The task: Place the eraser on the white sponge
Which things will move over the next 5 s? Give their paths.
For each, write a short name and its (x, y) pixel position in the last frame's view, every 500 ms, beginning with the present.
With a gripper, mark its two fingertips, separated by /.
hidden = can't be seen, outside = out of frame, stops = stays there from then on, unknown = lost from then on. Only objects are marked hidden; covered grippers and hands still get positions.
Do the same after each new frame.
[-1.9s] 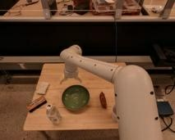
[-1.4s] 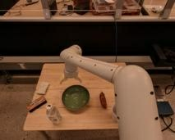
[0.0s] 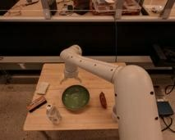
robot's right gripper: (79, 82)/(61, 84) (77, 81)/(60, 83) (70, 79)/(54, 85) (65, 76)/(49, 84) (52, 82)/(39, 95) (51, 85)/(38, 98) (52, 86)/(41, 100) (52, 87)/(41, 100) (50, 87)/(40, 101) (48, 90)/(40, 106) (45, 91)/(39, 108)

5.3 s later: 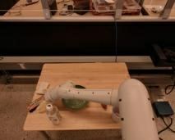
orange and black eraser: (37, 104) (37, 104) (37, 104) (37, 104) (37, 104) (37, 104) (38, 104) (41, 100) (41, 94) (41, 87) (40, 84)
robot's right gripper: (43, 91)/(38, 108) (43, 90)/(39, 107) (42, 91)/(39, 107) (42, 92)/(39, 109) (42, 95)/(40, 111) (41, 97)/(40, 111) (42, 99)/(41, 105) (48, 96)/(48, 97) (51, 92)/(51, 93) (47, 87)/(46, 87) (46, 82)/(45, 86)

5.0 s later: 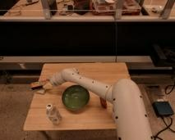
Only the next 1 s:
robot's right gripper: (46, 82)/(45, 86) (49, 79)/(44, 91) (49, 78)/(45, 92)

